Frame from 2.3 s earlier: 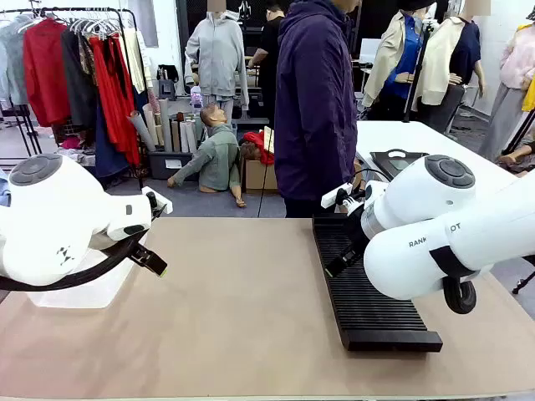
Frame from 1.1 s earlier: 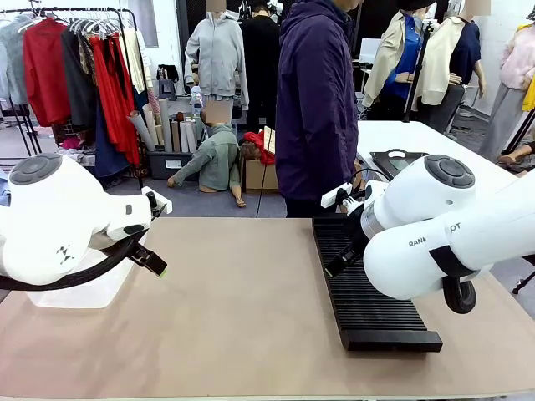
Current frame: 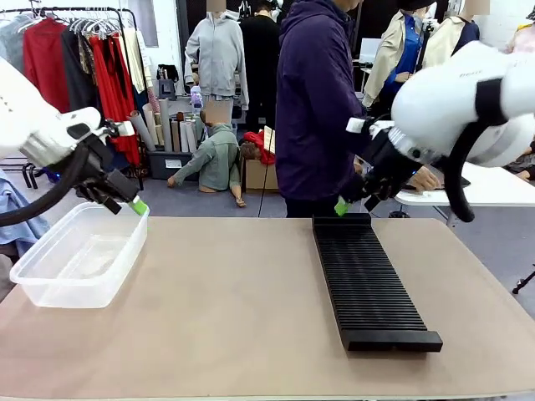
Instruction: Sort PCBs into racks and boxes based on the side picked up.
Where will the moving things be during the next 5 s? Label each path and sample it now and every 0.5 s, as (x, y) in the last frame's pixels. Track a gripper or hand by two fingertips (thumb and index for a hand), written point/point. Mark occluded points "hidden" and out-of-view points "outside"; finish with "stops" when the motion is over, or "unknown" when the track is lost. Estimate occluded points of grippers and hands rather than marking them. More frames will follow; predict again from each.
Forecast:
black serving tray: (410, 170) (392, 158) (367, 153) (325, 160) (267, 171) (241, 181) (240, 186) (244, 188) (247, 190) stops
green circuit board: hidden hidden (361, 160) (303, 165) (243, 174) (218, 182) (221, 184) (228, 184) (235, 184) (234, 186) (233, 188)
green circuit board: hidden hidden (364, 149) (333, 158) (288, 169) (266, 179) (267, 183) (270, 185) (273, 186) (271, 187) (269, 189)
hand on the left: (440, 184)/(434, 189) (402, 170)/(396, 176) (348, 160)/(343, 168) (272, 157)/(267, 166) (230, 163)/(213, 172) (230, 174)/(201, 178) (227, 177)/(210, 176) (234, 171)/(223, 175) (240, 165)/(237, 173) (239, 168)/(235, 175) (238, 171)/(232, 177)
hand on the right: outside outside (360, 135)/(371, 138) (344, 145)/(354, 152) (307, 161)/(321, 170) (289, 169)/(301, 180) (290, 174)/(302, 186) (293, 175)/(305, 187) (296, 175)/(308, 189) (294, 177)/(306, 190) (291, 178)/(304, 191)
robot's left gripper: (143, 211)/(120, 211) (126, 187)/(112, 198) (78, 172)/(77, 190) (49, 169)/(60, 190) (49, 169)/(62, 190) (49, 170)/(61, 191) (49, 170)/(62, 191) (49, 170)/(61, 191) (49, 170)/(61, 191) (49, 170)/(61, 191) (61, 161)/(76, 184)
robot's right gripper: (367, 210)/(339, 212) (398, 200)/(374, 187) (443, 194)/(429, 168) (464, 197)/(456, 166) (456, 196)/(452, 165) stops

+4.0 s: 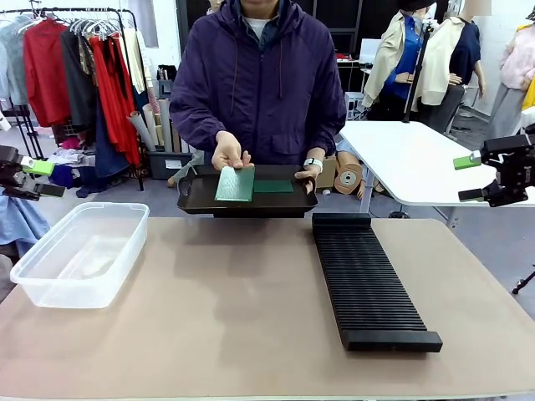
green circuit board: (235, 184) (234, 186) (233, 188) (233, 190) (233, 192) (230, 195) (226, 199) (227, 204) stops
hand on the left: (240, 165)/(237, 173) (239, 168)/(235, 175) (238, 171)/(232, 177) (237, 174)/(230, 179) (236, 176)/(229, 181) (232, 178)/(226, 183) (228, 182)/(222, 187) (230, 187)/(222, 192) stops
robot's left gripper: (49, 170)/(61, 191) (49, 170)/(61, 191) (61, 161)/(76, 184) (106, 168)/(117, 191) (148, 179)/(154, 203) (182, 184)/(185, 211) (205, 185)/(207, 211) (219, 192)/(221, 218) (224, 193)/(227, 215) (228, 201)/(230, 210) (228, 205)/(228, 205)

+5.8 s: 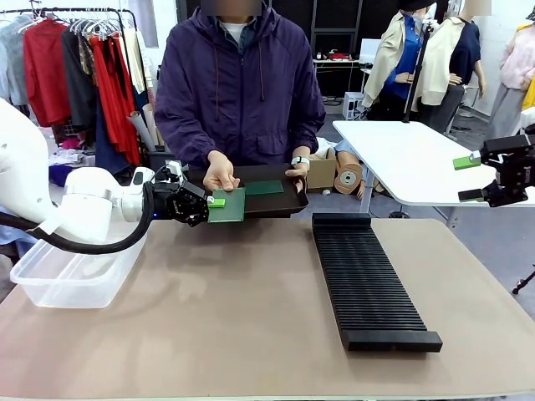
black serving tray: (238, 190) (240, 191) (244, 192) (247, 193) (248, 187) (254, 186) (261, 186) (259, 185) (256, 186) stops
green circuit board: (227, 205) (227, 205) (227, 205) (226, 204) (225, 203) (190, 190) (138, 200) (95, 218) (82, 227) (88, 238) (94, 247)
green circuit board: (263, 187) (266, 188) (269, 189) (271, 190) (273, 184) (279, 184) (285, 184) (284, 183) (281, 183) (280, 186) (279, 188)
hand on the left: (230, 190)/(223, 194) (214, 186)/(207, 190) (186, 179)/(180, 185) (189, 181)/(183, 186) (190, 178)/(184, 183) (195, 177)/(188, 182) (202, 177)/(195, 183) (200, 176)/(193, 184) (196, 179)/(190, 185) stops
hand on the right: (287, 173)/(299, 187) (288, 174)/(301, 188) (293, 176)/(305, 190) (295, 178)/(307, 192) (296, 173)/(308, 185) (302, 174)/(314, 186) (308, 174)/(320, 187) (306, 174)/(319, 186) (310, 171)/(322, 183) (285, 173)/(309, 187) (265, 178)/(298, 191)
robot's left gripper: (228, 205)/(228, 206) (228, 205)/(228, 206) (228, 205)/(228, 206) (228, 205)/(228, 206) (226, 203)/(226, 204) (191, 184)/(191, 185) (139, 196)/(139, 197) (86, 215)/(85, 215) (82, 222)/(81, 222) (87, 234)/(86, 235) (97, 252)/(96, 252)

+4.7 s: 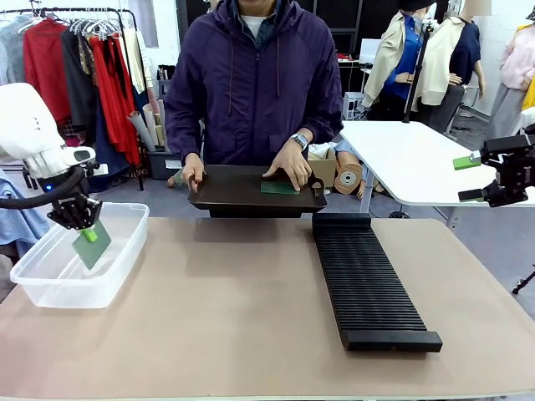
green circuit board: (91, 244) (97, 249) (102, 255) (98, 265) stops
hand on the right: (264, 175)/(298, 190) (266, 179)/(298, 192) (267, 183)/(298, 194) (272, 183)/(296, 188) (278, 181)/(295, 185) (282, 179)/(292, 182) (280, 179)/(287, 181) (278, 178)/(284, 182) stops
robot's left gripper: (92, 243)/(91, 243) (97, 256)/(97, 256) (105, 253)/(99, 255) (110, 245)/(90, 250) (111, 232)/(78, 236) (111, 233)/(78, 237) (110, 233)/(77, 238) (115, 221)/(83, 228) (125, 174)/(110, 194) (121, 157)/(124, 182) (120, 153)/(128, 179)

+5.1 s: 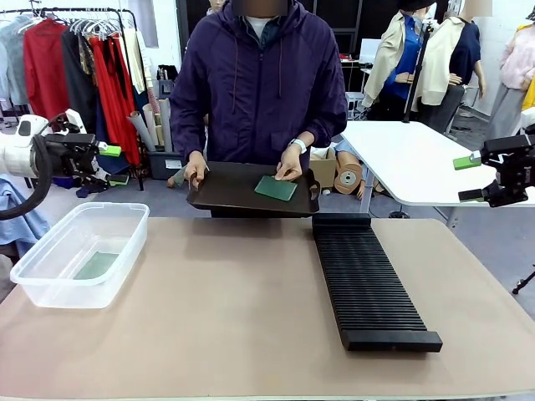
black serving tray: (253, 188) (259, 186) (252, 187) (245, 188) (240, 190) (241, 190) (243, 190) (244, 192) stops
green circuit board: (276, 188) (271, 173) (266, 176) (261, 178) (258, 180) (260, 178) (265, 177) (275, 182) (285, 187) stops
hand on the left: (200, 178)/(191, 183) (204, 178)/(196, 183) (196, 181)/(188, 186) (188, 184)/(180, 189) (183, 187)/(175, 192) (183, 187)/(175, 192) (184, 186)/(176, 191) (187, 187)/(179, 192) stops
hand on the right: (277, 178)/(283, 181) (271, 164)/(277, 169) (263, 165)/(271, 170) (256, 167)/(264, 171) (253, 168)/(261, 173) (255, 166)/(263, 171) (260, 166)/(268, 170) (270, 170)/(277, 175) (280, 175)/(287, 179) stops
robot's right gripper: (458, 197)/(454, 166) (458, 197)/(454, 166) (458, 197)/(454, 166) (458, 197)/(454, 166) (447, 205)/(441, 174) (406, 208)/(401, 179) (375, 210)/(372, 182) (344, 205)/(346, 176) (325, 201)/(328, 172) (307, 201)/(312, 170) (301, 198)/(306, 168)

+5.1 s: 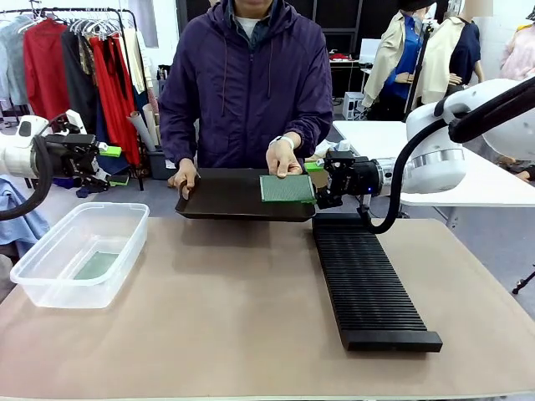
black serving tray: (245, 195) (244, 195) (244, 195) (244, 194) (243, 194) (242, 194) (238, 194) (233, 192) (234, 194) stops
hand on the left: (191, 186)/(182, 191) (190, 186)/(182, 191) (190, 185)/(182, 191) (190, 185)/(182, 191) (189, 185)/(181, 191) (188, 185)/(179, 190) (183, 185)/(174, 189) (176, 184)/(168, 188) (176, 186)/(168, 190) (178, 187)/(170, 191) (181, 187)/(172, 191)
hand on the right: (282, 176)/(288, 180) (281, 177)/(288, 181) (280, 177)/(288, 180) (280, 177)/(288, 180) (280, 177)/(288, 180) (280, 175)/(288, 179) (302, 176)/(302, 189) (297, 176)/(299, 190) (297, 177)/(298, 194) (298, 177)/(299, 197) (300, 178)/(301, 199)
robot's right gripper: (301, 198)/(305, 168) (297, 195)/(298, 176) (294, 187)/(294, 183) stops

